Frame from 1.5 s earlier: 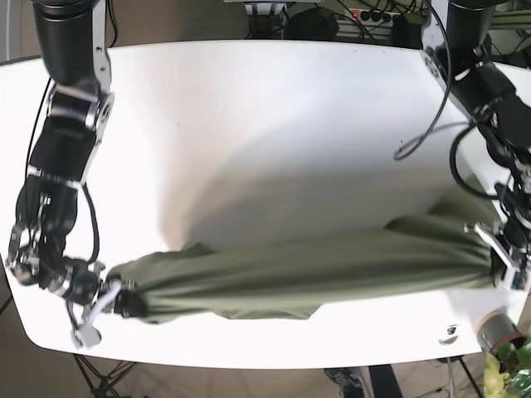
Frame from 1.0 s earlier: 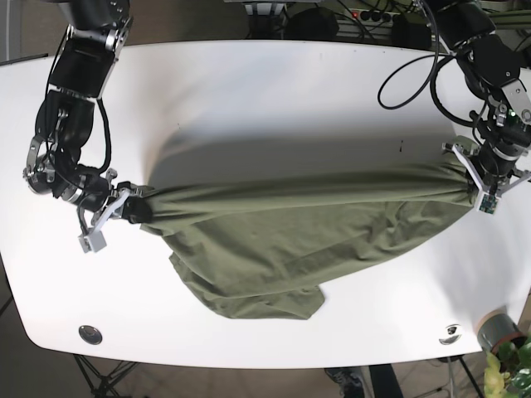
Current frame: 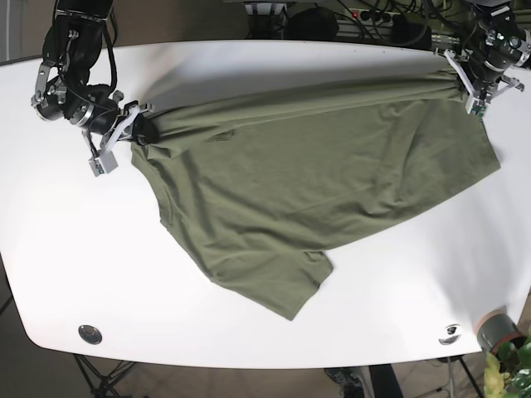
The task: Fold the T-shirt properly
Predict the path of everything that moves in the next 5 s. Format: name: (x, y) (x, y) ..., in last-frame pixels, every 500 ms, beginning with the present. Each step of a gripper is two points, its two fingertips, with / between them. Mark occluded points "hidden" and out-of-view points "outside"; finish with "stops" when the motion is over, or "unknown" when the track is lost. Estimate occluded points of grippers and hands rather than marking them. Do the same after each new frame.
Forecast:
olive green T-shirt: (307, 173) (311, 170) (315, 166) (319, 163) (319, 163) (319, 163) (317, 165) (308, 161) (294, 153) (288, 149) (288, 149)
robot's left gripper: (468, 92)/(466, 92) (490, 86)/(488, 86) (497, 96)/(488, 95) (508, 101)/(479, 96) (505, 73)/(476, 67) (503, 52)/(474, 49) (494, 68)/(467, 66) (484, 95)/(469, 91) (493, 101)/(479, 95) (510, 101)/(495, 94) (517, 94)/(502, 89)
robot's right gripper: (152, 140)/(150, 140) (174, 157)/(172, 158) (181, 166)/(179, 167) (191, 164)/(154, 174) (168, 127)/(129, 138) (179, 116)/(141, 124) (170, 125)/(152, 128) (146, 105)/(144, 105) (147, 71)/(145, 71) (149, 68)/(147, 69) (152, 68)/(143, 69)

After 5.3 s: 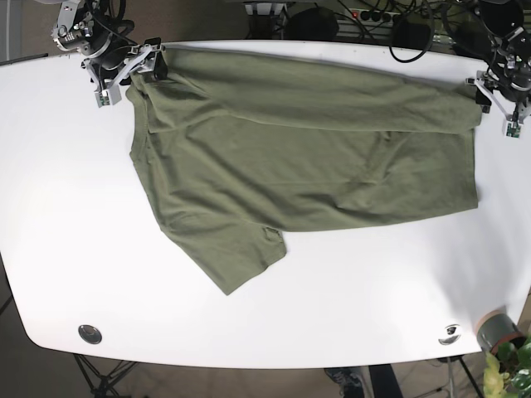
robot's left gripper: (512, 114)/(485, 108) (513, 144)/(485, 139) (503, 170)/(475, 165) (485, 205)/(456, 197) (478, 208)/(450, 201) (487, 205)/(460, 202) (504, 198)/(468, 211) (488, 200)/(453, 212) (476, 205)/(454, 211) (457, 213)/(456, 213) (458, 231)/(457, 231)
robot's right gripper: (161, 79)/(131, 82) (144, 126)/(113, 128) (148, 174)/(117, 178) (170, 216)/(140, 218) (177, 226)/(150, 227) (191, 225)/(172, 225) (184, 221)/(182, 221) (185, 221)/(183, 221) (186, 221)/(183, 221) (185, 219)/(182, 220) (177, 227)/(174, 228)

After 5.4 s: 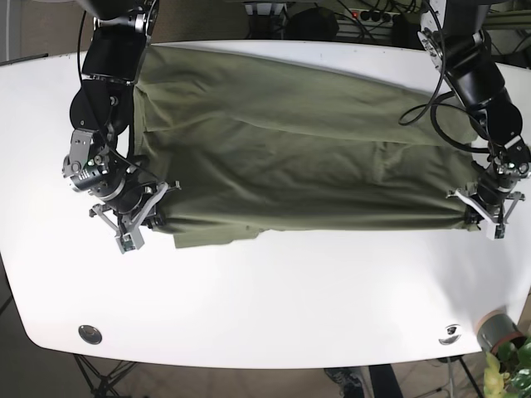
olive green T-shirt: (290, 151) (290, 133) (290, 122) (289, 116) (289, 113) (289, 113) (289, 113) (291, 114) (291, 114) (292, 111) (294, 109)
robot's left gripper: (471, 224)/(470, 224) (481, 197)/(480, 197) (480, 163)/(479, 163) (477, 135)/(465, 131) (513, 164)/(488, 155) (487, 140)/(462, 131) (490, 113)/(467, 105) (493, 134)/(470, 126) (496, 130)/(474, 122) stops
robot's right gripper: (161, 220)/(158, 221) (163, 179)/(160, 180) (162, 131)/(159, 132) (160, 123)/(130, 125) (165, 158)/(123, 161) (188, 168)/(150, 172) (209, 174)/(172, 181) (210, 175)/(195, 178) (198, 178)/(196, 178) (190, 147)/(188, 148) (179, 111)/(178, 111)

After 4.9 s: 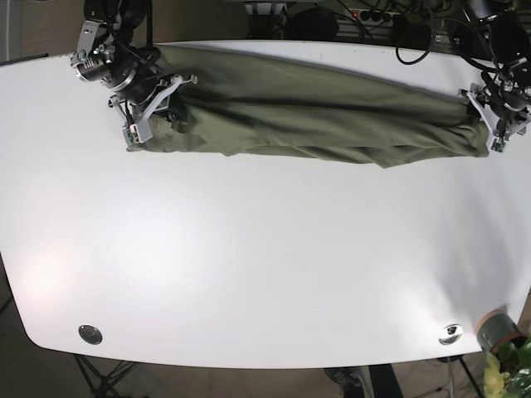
olive green T-shirt: (294, 109) (294, 109) (294, 109) (294, 110) (295, 121) (292, 139) (289, 150) stops
robot's left gripper: (496, 130)/(474, 122) (496, 130)/(473, 122) (501, 165)/(477, 156) (487, 144)/(464, 136) (483, 142)/(461, 135) (479, 147)/(457, 140) (485, 149)/(462, 142) (513, 156)/(481, 153) (504, 135)/(478, 139) (483, 127)/(458, 131) (471, 135)/(446, 137)
robot's right gripper: (183, 117)/(181, 117) (186, 96)/(172, 98) (202, 119)/(171, 126) (220, 98)/(188, 108) (222, 114)/(191, 123) (200, 152)/(171, 159) stops

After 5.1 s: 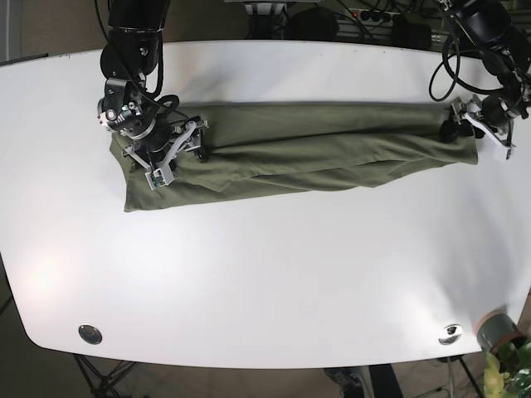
olive green T-shirt: (288, 151) (288, 150) (282, 151) (266, 154) (252, 156) (248, 156) (244, 156) stops
robot's left gripper: (470, 136)/(446, 139) (460, 136)/(452, 137) (467, 151)/(464, 151) (424, 177)/(420, 176) (353, 180)/(350, 178) (316, 173)/(312, 172) (314, 181)/(299, 174) (314, 211)/(289, 195) (384, 203)/(357, 193) (357, 165)/(339, 155) (358, 175)/(340, 164)
robot's right gripper: (200, 154)/(170, 160) (200, 154)/(170, 160) (199, 154)/(170, 161) (199, 154)/(170, 161) (199, 155)/(170, 161) (201, 155)/(171, 162) (201, 157)/(171, 163) (201, 158)/(171, 165) (202, 160)/(172, 167) (203, 160)/(173, 167) (201, 176)/(168, 184)

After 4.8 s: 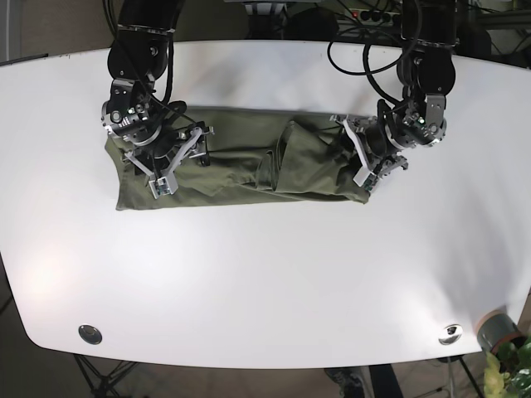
olive green T-shirt: (240, 157) (240, 157) (240, 157) (240, 157) (241, 157) (241, 157) (236, 159) (231, 164) (246, 165) (260, 165) (266, 167)
robot's left gripper: (350, 167)/(333, 156) (359, 185)/(338, 171) (376, 187)/(351, 174) (376, 185)/(351, 172) (376, 184)/(351, 172) (377, 170)/(353, 159) (378, 171)/(354, 163) (336, 171)/(314, 162) (314, 167)/(293, 159) stops
robot's right gripper: (203, 164)/(172, 171) (172, 193)/(140, 192) (118, 182)/(97, 173) (113, 173)/(98, 162) (145, 175)/(129, 167) (141, 170)/(139, 170) (130, 179)/(128, 178) (141, 191)/(139, 190) (200, 193)/(197, 193) (261, 185)/(259, 185) (283, 194)/(280, 195)

